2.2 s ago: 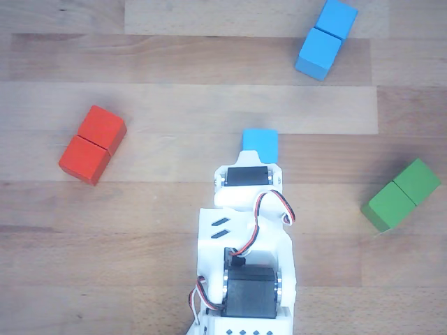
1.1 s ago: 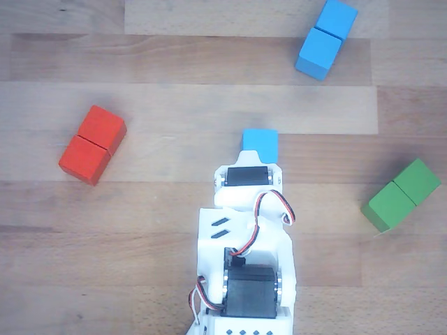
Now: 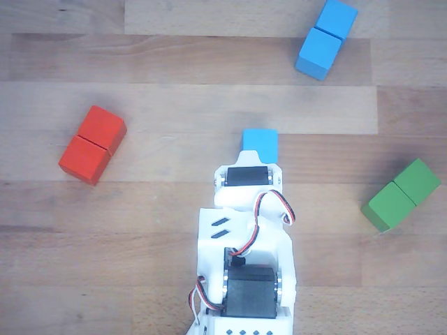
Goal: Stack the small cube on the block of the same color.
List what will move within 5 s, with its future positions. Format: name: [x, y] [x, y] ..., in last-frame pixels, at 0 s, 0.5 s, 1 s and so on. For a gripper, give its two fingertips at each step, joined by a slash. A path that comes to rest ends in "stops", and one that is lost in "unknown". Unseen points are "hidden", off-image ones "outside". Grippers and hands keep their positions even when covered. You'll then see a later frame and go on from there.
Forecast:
white robot gripper: [248, 154]/[248, 165] [252, 129]/[252, 140] [252, 151]/[252, 163] [251, 148]/[251, 175] [251, 136]/[251, 180] [251, 131]/[251, 179] [261, 128]/[258, 174] [264, 126]/[261, 168] [265, 125]/[262, 164] [267, 124]/[264, 159] [282, 67]/[279, 101]

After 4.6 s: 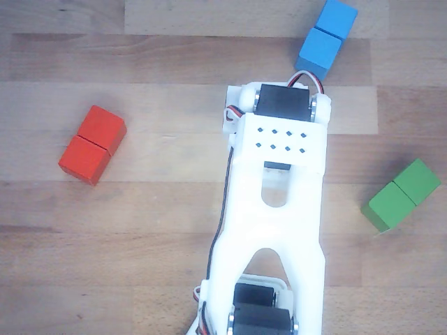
white robot gripper: [267, 124]/[264, 158] [286, 53]/[282, 87] [321, 19]/[314, 53] [323, 19]/[317, 52] [325, 19]/[320, 51] [326, 15]/[321, 51] [330, 7]/[324, 52] [375, 25]/[364, 70] [388, 43]/[374, 85] [312, 72]/[306, 108] [254, 113]/[256, 133]

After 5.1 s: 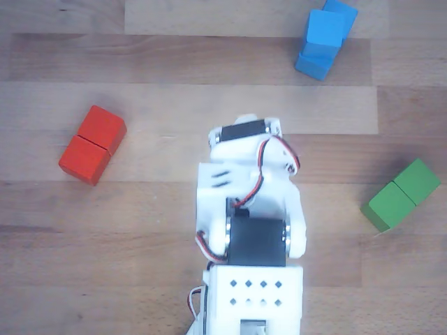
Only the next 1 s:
white robot gripper: [245, 121]/[248, 138] [243, 140]/[244, 152] [246, 150]/[246, 162]

